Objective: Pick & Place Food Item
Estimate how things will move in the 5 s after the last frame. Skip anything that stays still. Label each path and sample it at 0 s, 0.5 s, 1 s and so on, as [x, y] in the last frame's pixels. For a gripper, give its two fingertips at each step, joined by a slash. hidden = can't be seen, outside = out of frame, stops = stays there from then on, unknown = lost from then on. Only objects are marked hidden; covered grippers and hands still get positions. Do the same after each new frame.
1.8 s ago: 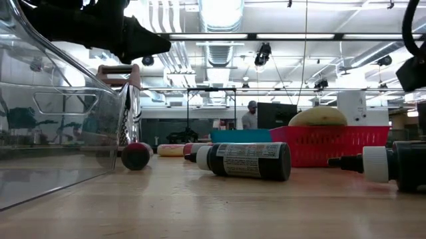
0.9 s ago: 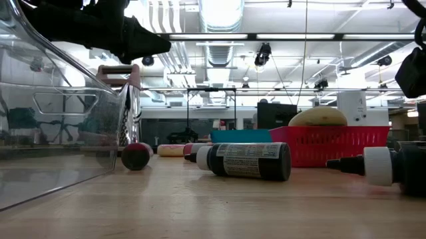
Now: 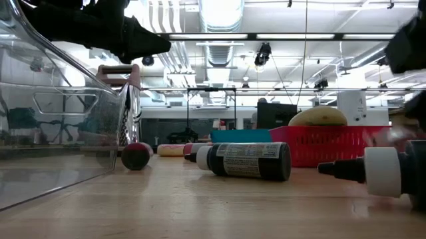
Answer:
red snack packet: [394, 139] [374, 97] [354, 54] [321, 42] [279, 52] [238, 62] [231, 79] [248, 101] [260, 115] [266, 124] [268, 135]
robot's right gripper: outside outside [386, 58]/[386, 58] [297, 14]/[297, 14] [231, 7]/[231, 7] [226, 58]/[226, 58] [237, 85]/[237, 85] [255, 102]/[255, 102] [275, 121]/[275, 121] [284, 130]/[284, 130] [281, 129]/[283, 129]

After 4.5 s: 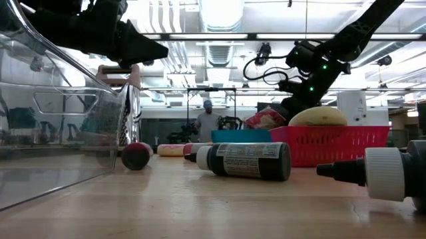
red snack packet: [266, 124] [268, 135] hidden hidden hidden hidden hidden hidden hidden hidden hidden
robot's left gripper: [168, 54]/[168, 52] [168, 54]/[168, 52] [168, 54]/[168, 52] [168, 54]/[168, 52] [168, 50]/[168, 47] [169, 42]/[164, 36] [171, 44]/[166, 36] [171, 44]/[165, 36] [169, 41]/[164, 33] [160, 36]/[156, 27] [160, 36]/[155, 28]
robot's right gripper: [284, 130]/[284, 130] [281, 129]/[283, 129] [273, 124]/[278, 123] [245, 97]/[248, 100] [244, 77]/[241, 84] [308, 24]/[293, 39] outside/[386, 69] [351, 76]/[317, 89] [254, 105]/[239, 110] [221, 127]/[221, 131] [213, 130]/[216, 137]

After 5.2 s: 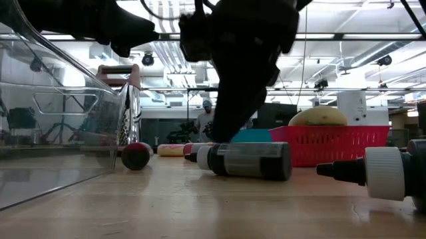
dark squeeze bottle with white cap: [242, 161] [242, 161] [238, 159] [223, 102] [207, 46] [192, 1] [181, 4] [171, 7] [163, 12] [157, 17] [151, 23]
robot's left gripper: [160, 36]/[155, 28] [159, 36]/[155, 28] [160, 36]/[155, 28] [160, 36]/[155, 28] [160, 21]/[153, 11] outside outside outside outside outside outside
robot's right gripper: [217, 139]/[221, 146] [218, 160]/[223, 163] [210, 158]/[213, 158] [178, 116]/[183, 119] outside outside outside outside outside outside/[148, 4] outside/[147, 2]

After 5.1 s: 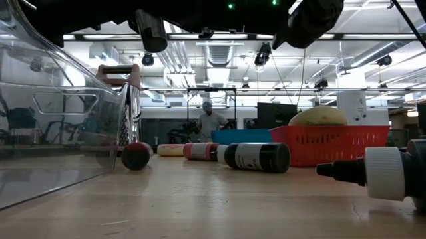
dark squeeze bottle with white cap: [150, 24] [145, 28] [133, 28] [103, 27] [87, 51] [83, 82] [72, 102] [57, 110] [45, 115] [35, 119] [27, 121]
robot's left gripper: outside outside outside outside [127, 14]/[115, 8] [130, 44]/[119, 39] [125, 67]/[116, 64] [114, 78]/[104, 75] [101, 77]/[90, 75] [94, 82]/[81, 80] [91, 78]/[64, 71]
robot's right gripper: outside/[147, 1] outside/[147, 9] [141, 2]/[153, 16] outside outside outside outside stops

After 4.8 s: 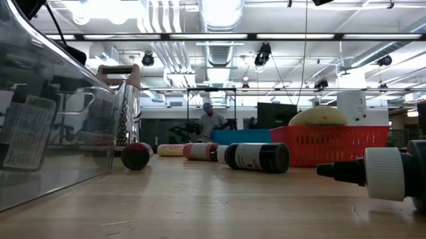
dark squeeze bottle with white cap: [252, 157] [252, 157] [252, 157] [244, 157] [236, 157] [221, 138] [194, 90] [168, 42] [151, 7] [153, 3] [155, 2]
red plastic basket: [329, 146] [329, 146] [329, 146] [329, 145] [328, 143] [327, 143] [324, 144] [322, 145] stops
yellow oval fruit: [318, 121] [318, 121] [318, 121] [316, 121] [315, 120] [313, 120] [311, 121] [309, 123] stops
robot's left gripper: [92, 81]/[75, 78] [92, 59]/[63, 49] [114, 10]/outside [124, 23]/[119, 15] [115, 35]/[110, 27] [114, 36]/[109, 28] [114, 36]/[109, 28] [114, 36]/[109, 29] outside outside outside
robot's right gripper: outside outside [251, 32]/[249, 43] [239, 73]/[238, 89] [248, 131]/[250, 141] [241, 164]/[245, 168] [238, 159]/[239, 160] [199, 88]/[200, 92] outside/[143, 1] outside outside

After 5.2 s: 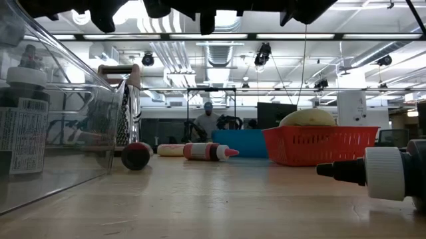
dark squeeze bottle with white cap: [155, 1] [155, 1] [155, 3] [155, 2] [155, 2] [153, 1] [106, 3] [48, 7] [2, 20] hidden hidden
robot's right gripper: outside outside outside outside outside outside/[150, 13] outside outside outside outside outside

